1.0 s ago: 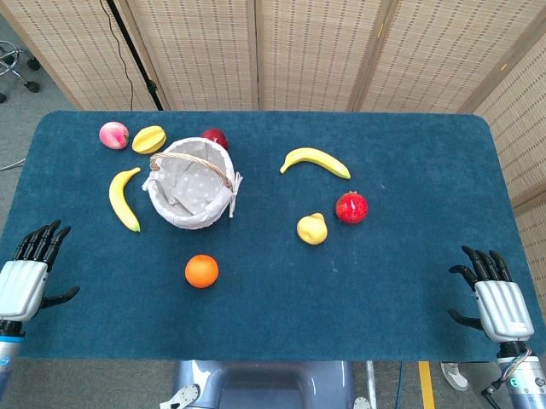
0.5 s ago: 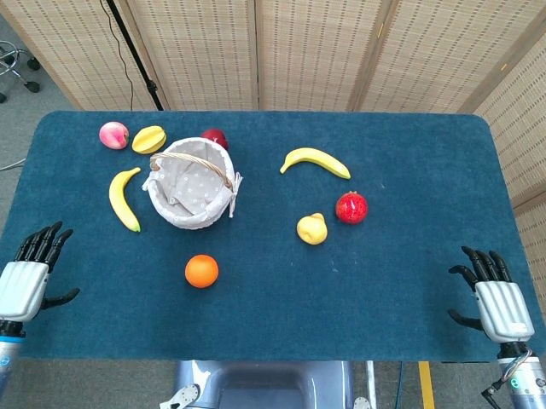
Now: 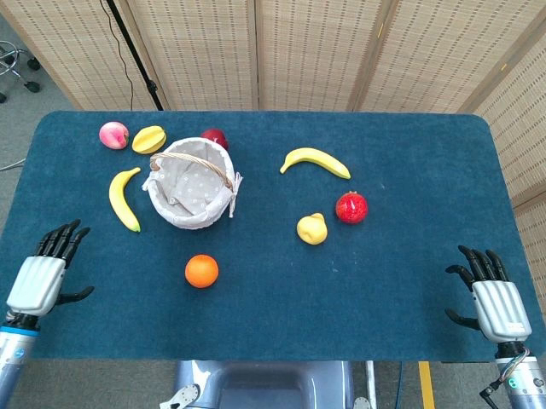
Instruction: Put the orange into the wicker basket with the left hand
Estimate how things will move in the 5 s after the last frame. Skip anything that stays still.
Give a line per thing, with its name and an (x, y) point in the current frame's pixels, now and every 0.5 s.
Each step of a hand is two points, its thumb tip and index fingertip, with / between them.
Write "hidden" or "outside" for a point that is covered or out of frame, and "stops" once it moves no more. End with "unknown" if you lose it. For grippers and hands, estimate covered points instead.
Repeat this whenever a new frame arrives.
orange: (201, 271) (201, 271) (201, 271) (201, 271) (200, 270) (189, 262) (152, 244) (135, 221) (149, 209) (158, 203) (176, 200)
left robot hand: (93, 288)/(90, 228) (165, 295)/(177, 239) (184, 297)/(199, 244) (192, 295)/(208, 247) (202, 289)/(214, 254) (193, 280)/(201, 246) (161, 262)/(163, 225) (145, 238)/(144, 202) (158, 226)/(159, 190) (165, 222)/(167, 185) (164, 223)/(170, 175)
right robot hand: (445, 309)/(445, 270) (452, 307)/(454, 268) (462, 304)/(467, 264) (461, 304)/(465, 265) (460, 305)/(463, 266) (459, 305)/(464, 266) (458, 307)/(461, 266) (454, 309)/(457, 268) stops

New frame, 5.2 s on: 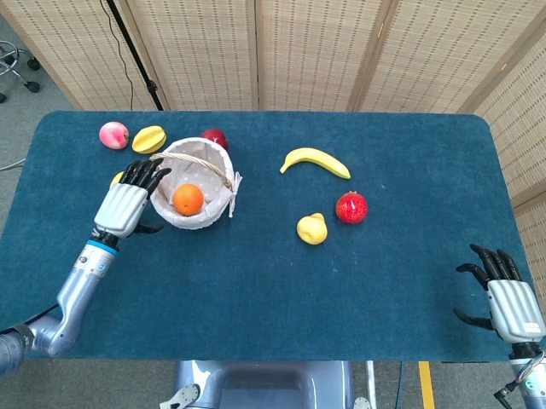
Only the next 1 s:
orange: (188, 199) (192, 187) (192, 185)
left robot hand: (163, 226)/(171, 170) (145, 242)/(149, 185) (83, 272)/(74, 215)

